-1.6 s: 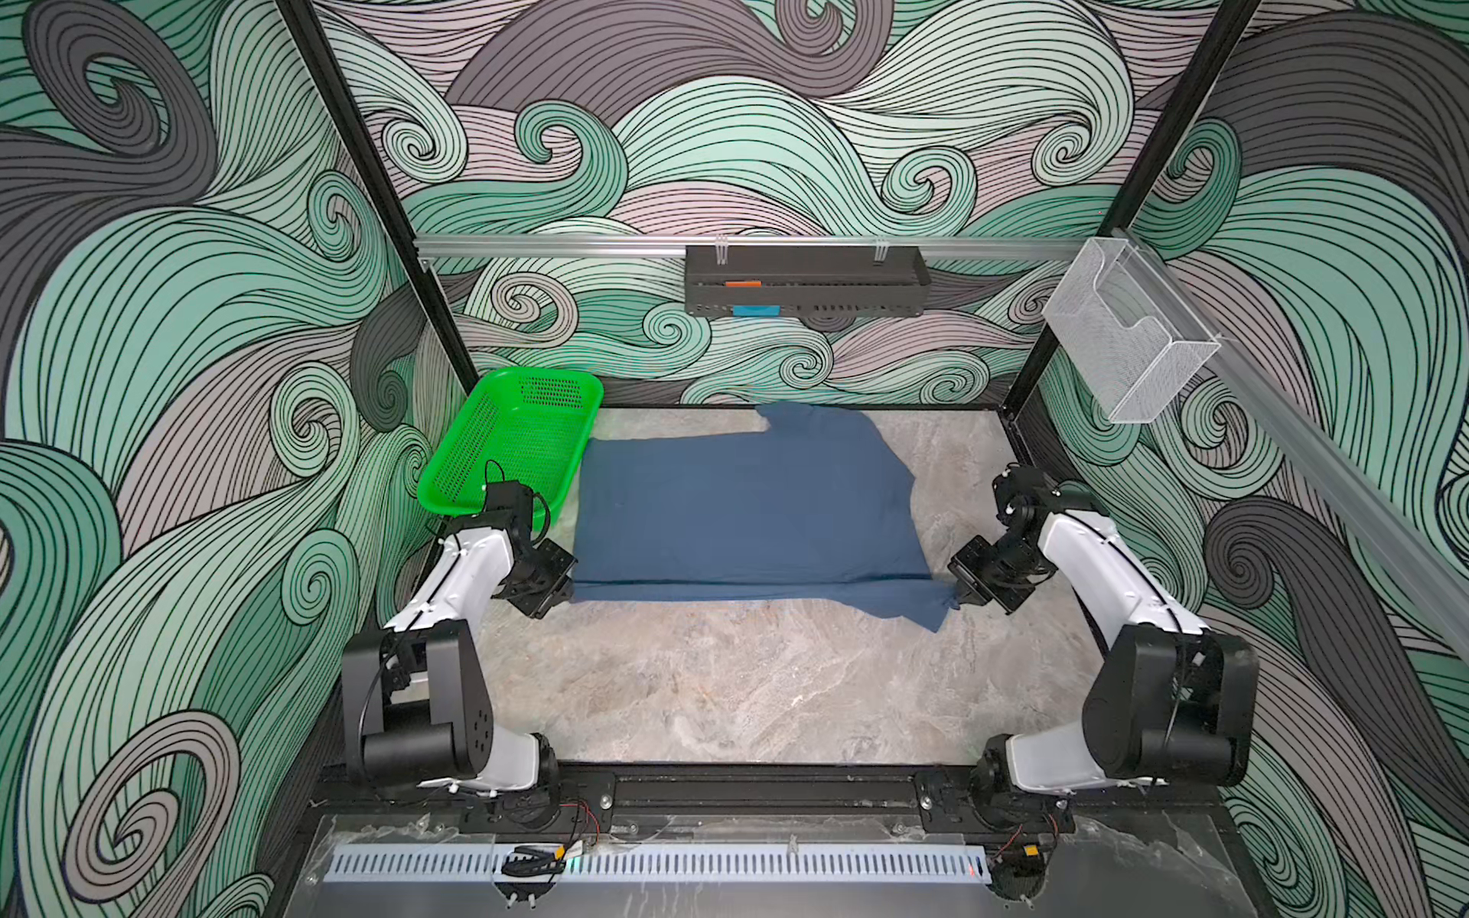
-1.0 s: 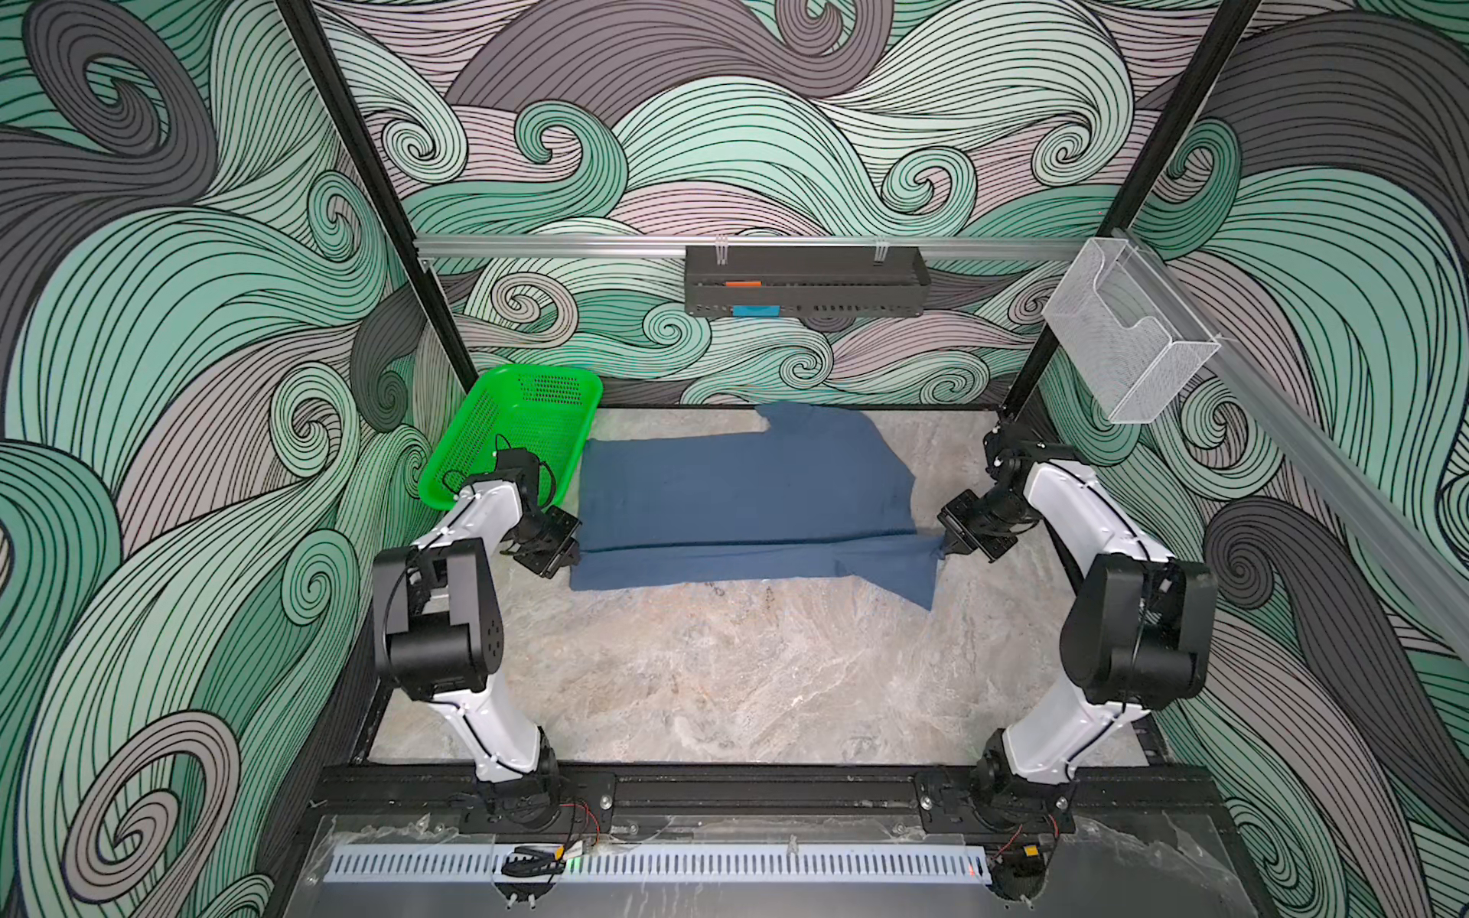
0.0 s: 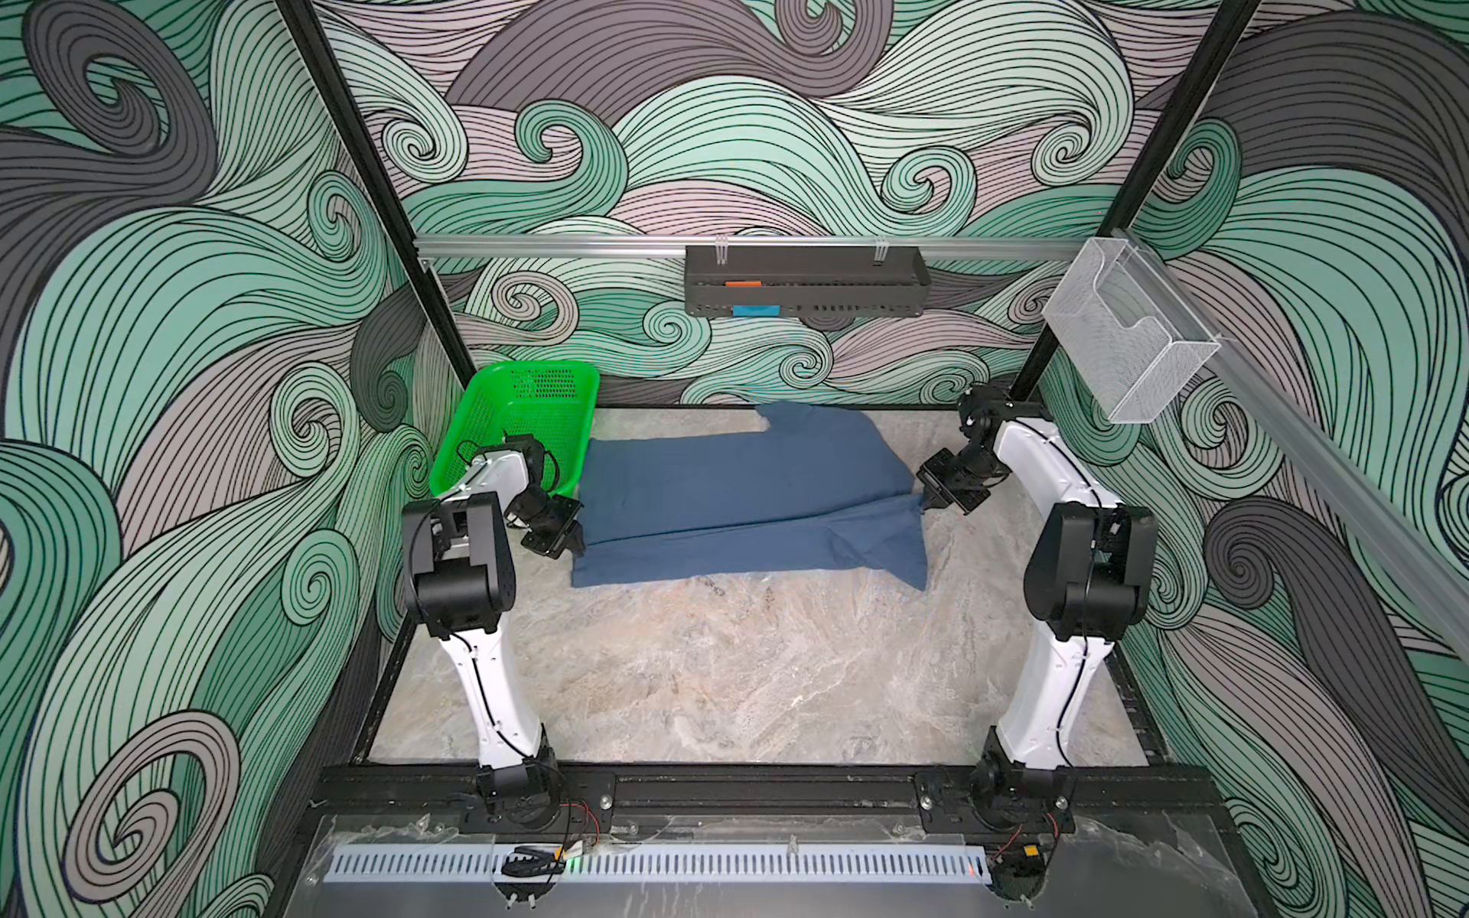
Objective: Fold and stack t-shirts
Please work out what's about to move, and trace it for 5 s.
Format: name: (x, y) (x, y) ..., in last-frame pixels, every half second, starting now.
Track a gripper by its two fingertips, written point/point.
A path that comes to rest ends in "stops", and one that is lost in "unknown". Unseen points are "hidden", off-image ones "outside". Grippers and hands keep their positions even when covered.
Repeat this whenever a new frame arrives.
blue t-shirt: (751, 500) (750, 501) (749, 502) (755, 509) (772, 519) (776, 521) (776, 521) (776, 521) (771, 529) stops
robot's left gripper: (582, 551)/(583, 550) (583, 554)/(598, 530) (601, 552)/(631, 512) (572, 560)/(604, 520) (601, 590)/(639, 551) (638, 603)/(674, 568) (628, 633)/(666, 597) (641, 567)/(675, 533) (630, 593)/(666, 559) (625, 605)/(662, 571) (623, 608)/(660, 574)
robot's right gripper: (925, 506)/(926, 507) (896, 473)/(938, 510) (849, 528)/(892, 564) (866, 556)/(909, 593) (879, 582)/(925, 619) (900, 593)/(952, 632) (909, 605)/(952, 638) (902, 585)/(944, 620) (888, 580)/(919, 607) (868, 586)/(888, 602) (863, 560)/(891, 583)

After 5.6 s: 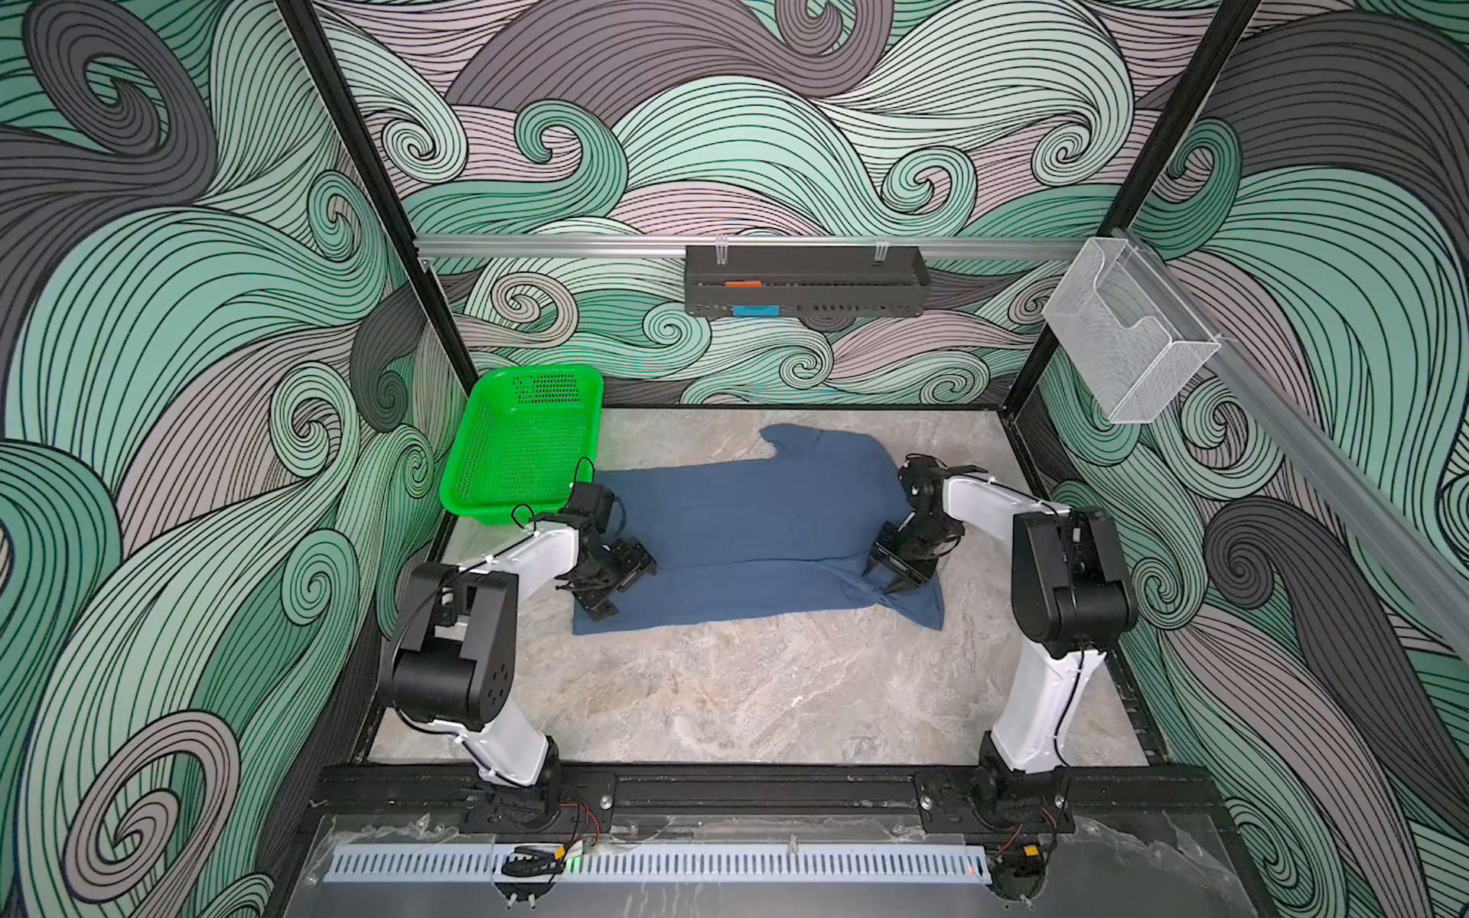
blue t-shirt: (764, 537) (764, 536) (764, 535) (764, 530) (764, 526) (764, 525) (764, 524) (767, 529) (770, 536) (808, 576) (810, 578)
robot's left gripper: (617, 608)/(653, 573) (613, 607)/(647, 571) (611, 608)/(646, 571) (613, 602)/(647, 564) (617, 598)/(650, 561) (620, 593)/(652, 556) (620, 591)/(652, 554) (621, 573)/(654, 536) (633, 534)/(666, 494) (636, 529)/(669, 488) (648, 567)/(679, 525)
robot's right gripper: (865, 575)/(886, 591) (874, 566)/(876, 566) (879, 528)/(880, 529) (860, 491)/(875, 505) (867, 509)/(890, 531) (868, 520)/(869, 521) (858, 492)/(868, 501) (846, 501)/(883, 539) (826, 538)/(864, 576) (862, 618)/(911, 653) (868, 523)/(914, 559)

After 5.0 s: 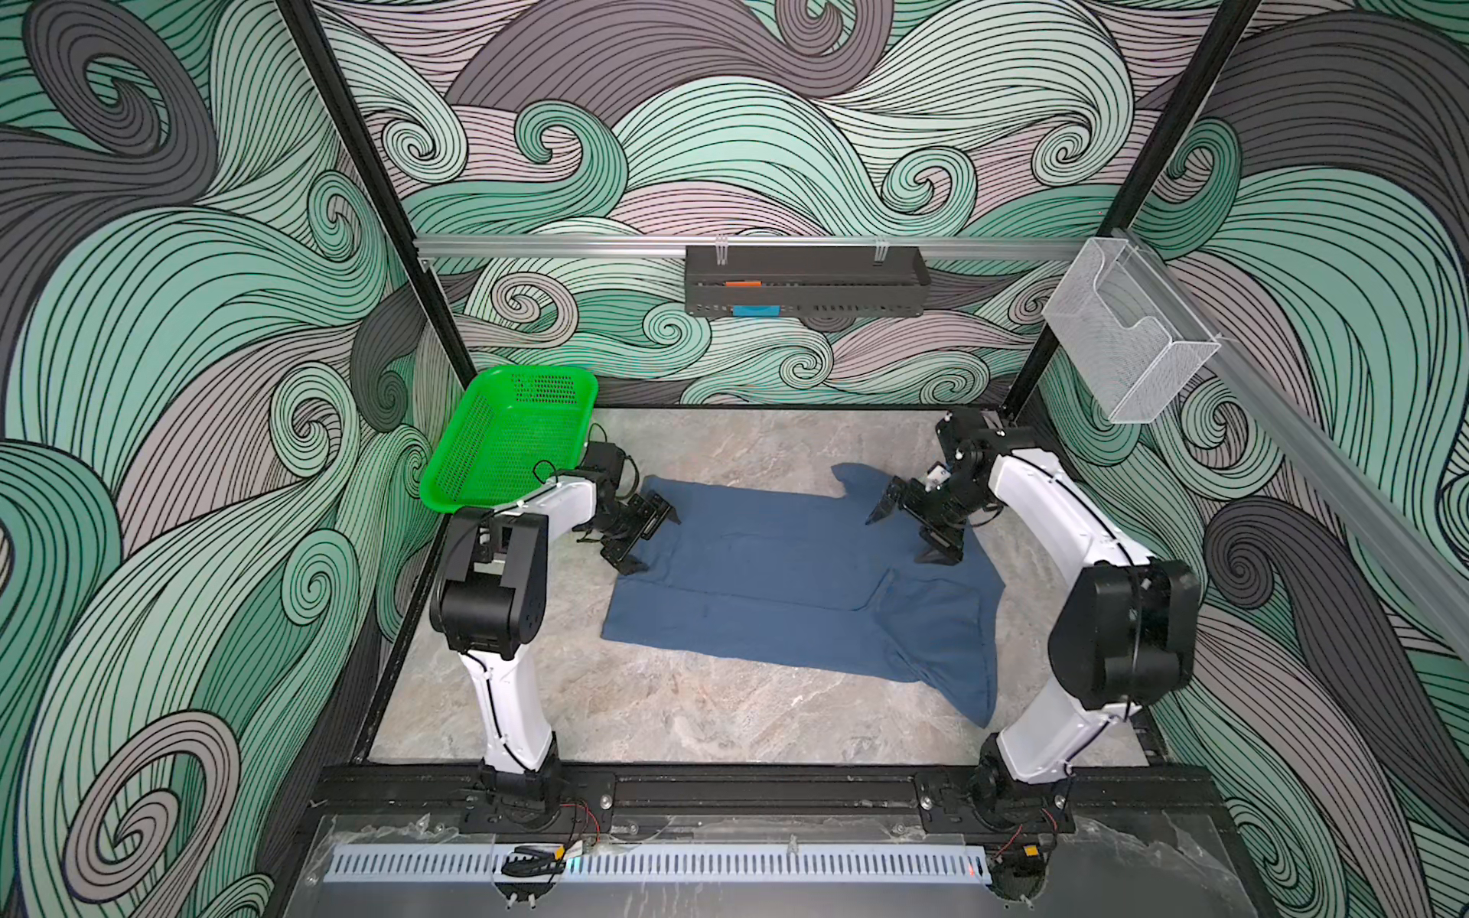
blue t-shirt: (810, 578) (799, 604) stops
robot's left gripper: (648, 567)/(679, 525) (626, 622)/(665, 581) (608, 550)/(649, 516) (588, 547)/(607, 534) (579, 554)/(600, 541) (554, 535)/(577, 520) (554, 549)/(594, 527) (567, 551)/(602, 536) (576, 536)/(609, 525) (591, 532)/(620, 523) (597, 530)/(611, 525)
robot's right gripper: (868, 523)/(914, 560) (841, 465)/(879, 498) (823, 477)/(862, 504) (819, 481)/(859, 507) (818, 480)/(858, 507) (822, 476)/(861, 504) (823, 477)/(863, 506) (823, 480)/(863, 508) (831, 484)/(870, 513) (837, 482)/(875, 513) (850, 476)/(886, 510)

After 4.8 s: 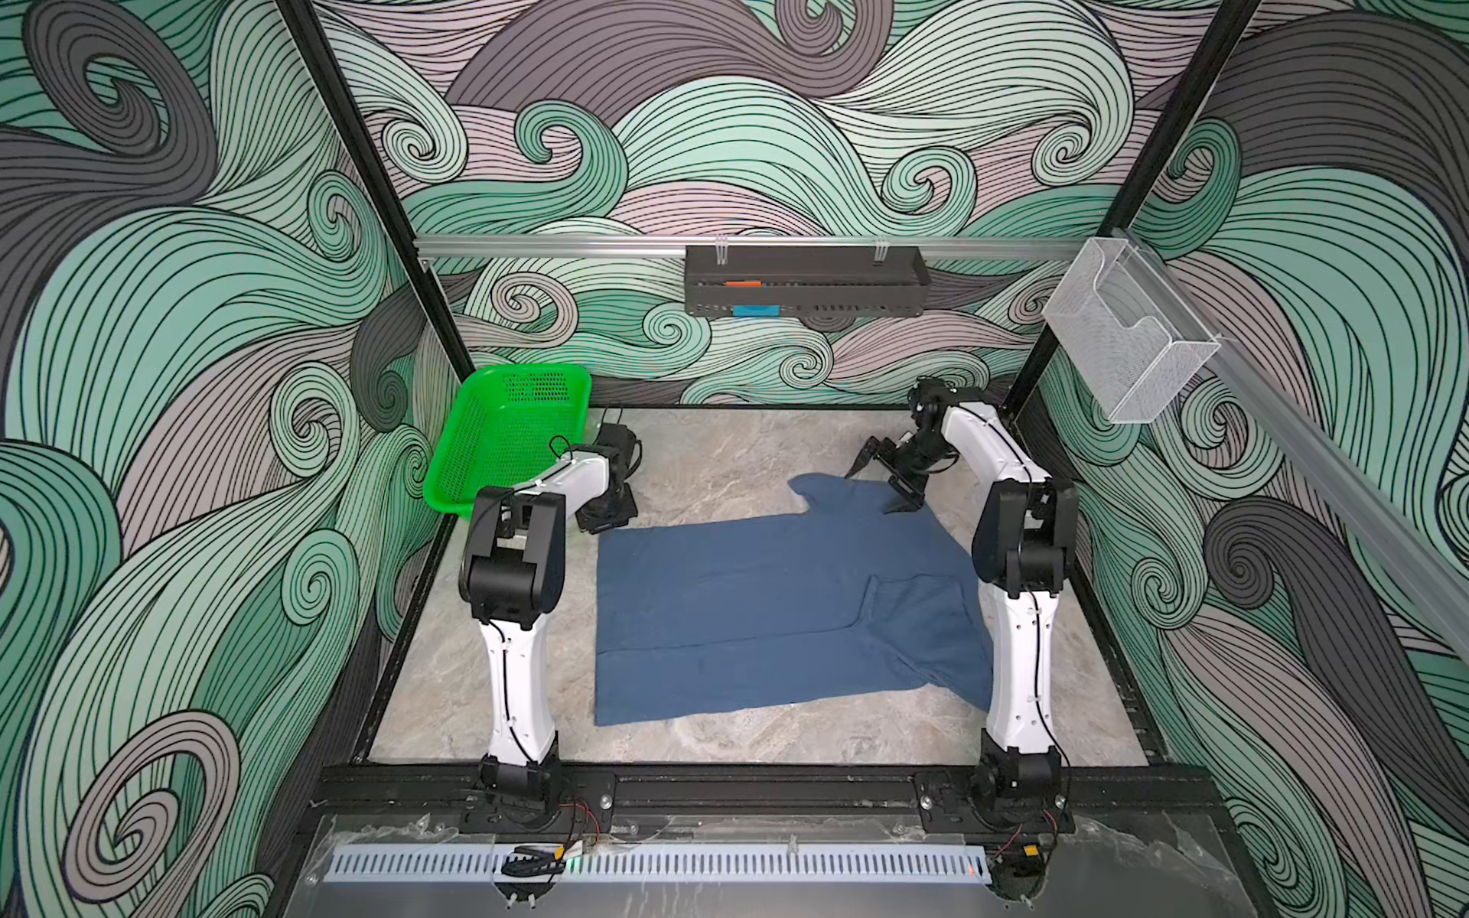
robot's left gripper: (598, 528)/(611, 524) (605, 529)/(607, 528) (604, 538)/(606, 537) (605, 543)/(607, 542) (627, 508)/(628, 508) (631, 511)/(633, 511) (639, 512)/(641, 512) stops
robot's right gripper: (847, 477)/(883, 510) (848, 471)/(883, 506) (828, 440)/(865, 468) (796, 461)/(837, 475) (784, 477)/(813, 478) (782, 484)/(807, 483) (789, 475)/(811, 474) (813, 477)/(827, 479) (849, 511)/(863, 512) (889, 528)/(907, 530) (874, 503)/(894, 507)

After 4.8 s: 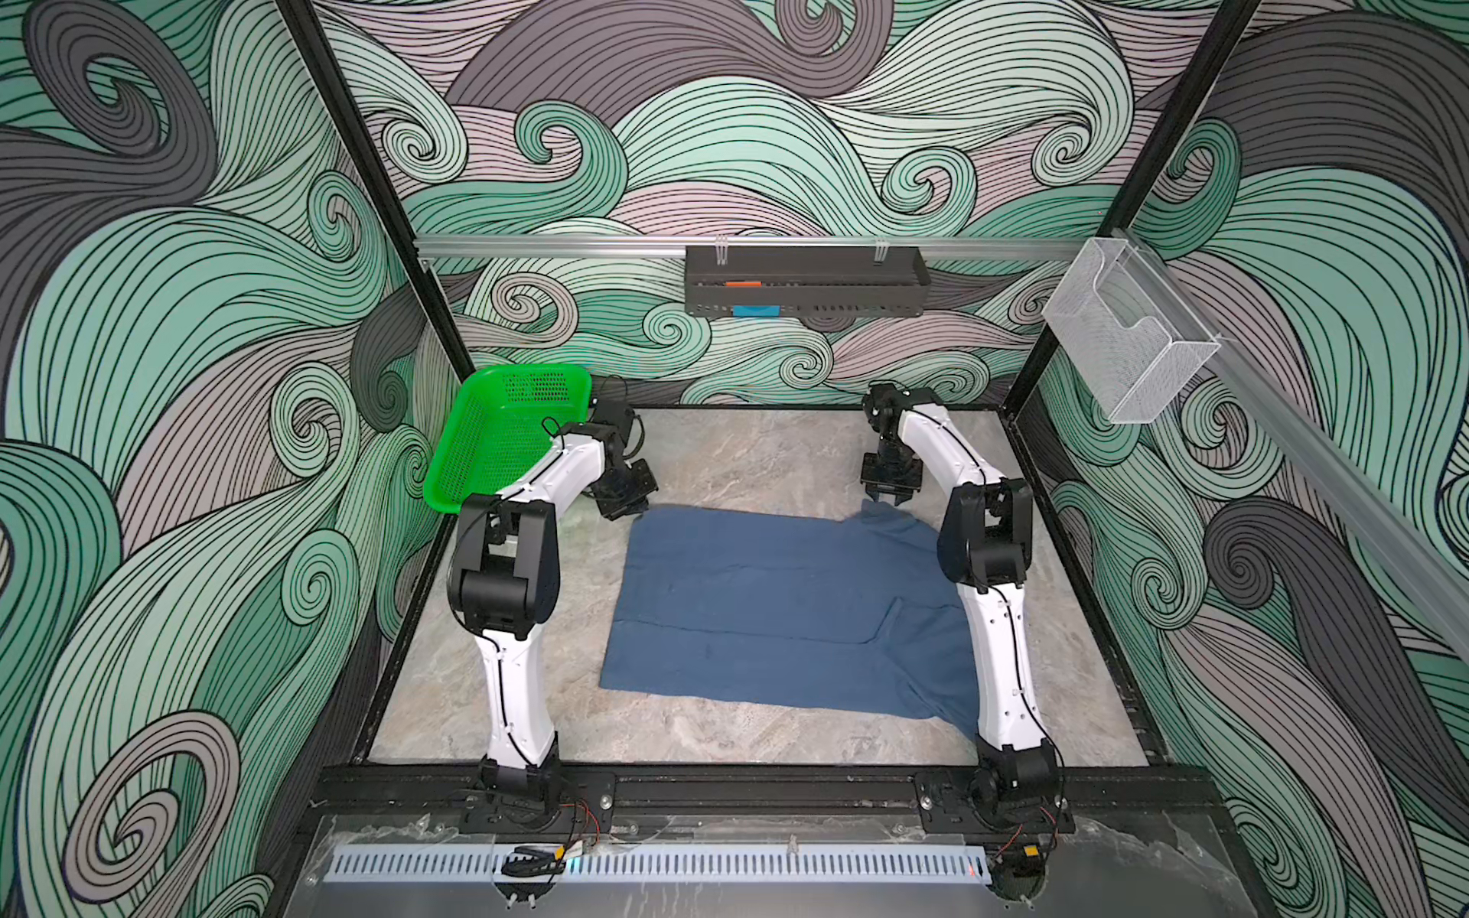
robot's left gripper: (644, 508)/(646, 507) (646, 507)/(648, 506) (647, 508)/(648, 507) (644, 508)/(646, 507) (639, 491)/(640, 490) (621, 507)/(622, 506) (625, 504)/(626, 503) (628, 507)/(629, 506) (625, 522)/(627, 521) (625, 542)/(627, 541) (628, 575)/(629, 574)
robot's right gripper: (879, 500)/(898, 503) (867, 494)/(892, 496) (853, 492)/(877, 492) (871, 491)/(875, 492) (864, 458)/(866, 459) (883, 455)/(885, 456) (896, 470)/(898, 471) (905, 510)/(907, 511) (909, 539)/(911, 541) (913, 572)/(915, 573) (913, 589)/(915, 591)

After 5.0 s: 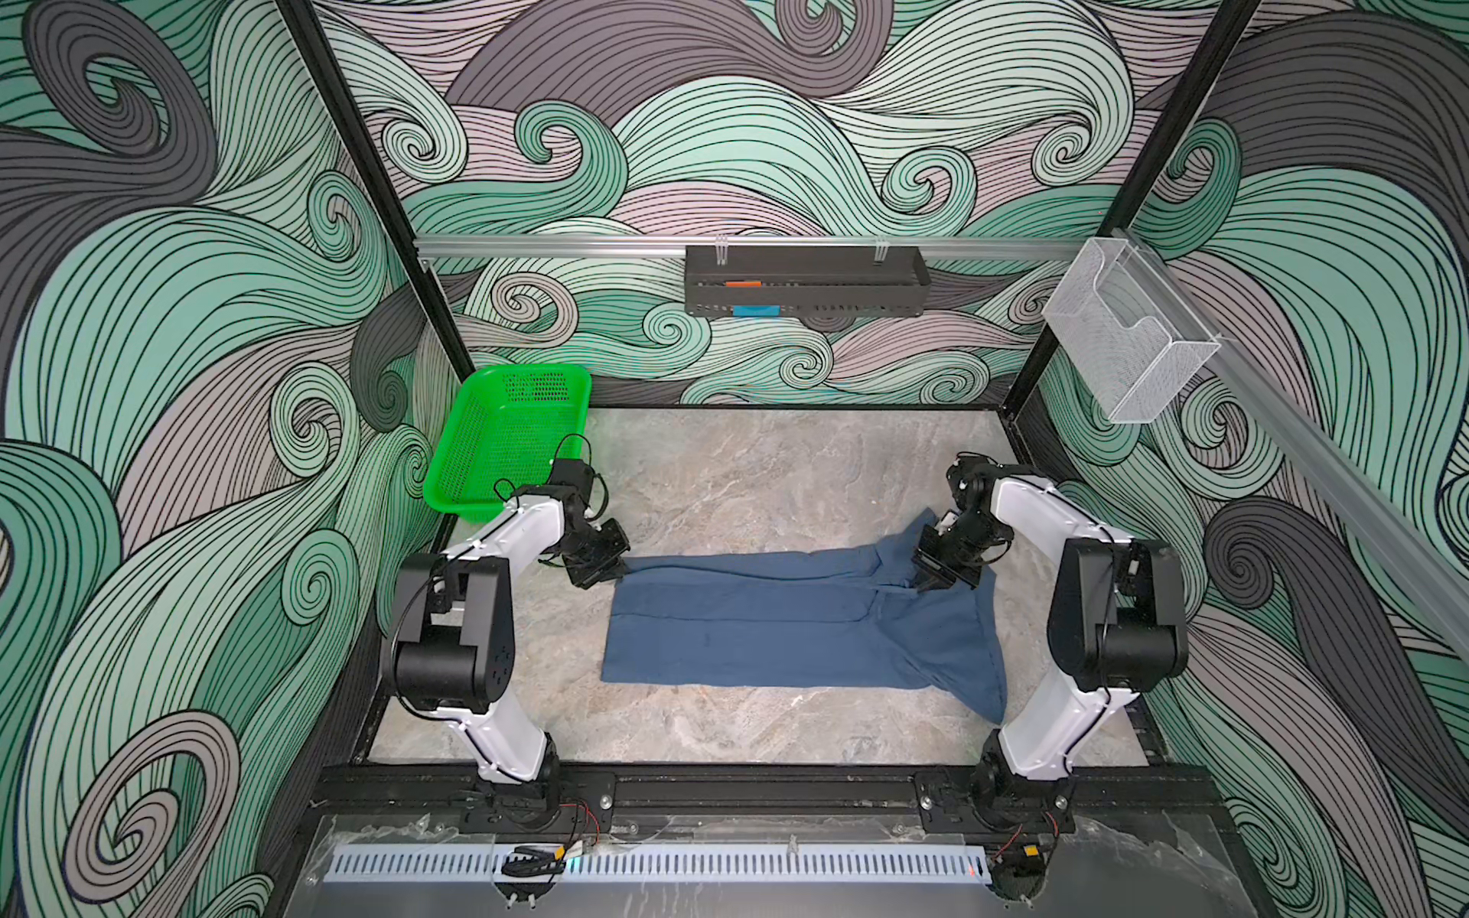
robot's left gripper: (627, 573)/(628, 572) (610, 585)/(642, 564) (629, 563)/(673, 532) stops
robot's right gripper: (913, 587)/(915, 589) (892, 564)/(944, 594) (874, 544)/(913, 550) (889, 542)/(906, 541) (869, 547)/(889, 542) (893, 546)/(894, 545) (921, 550)/(922, 550) (931, 591)/(932, 591) (956, 592)/(958, 592) (971, 608)/(973, 609) (927, 623)/(996, 644)

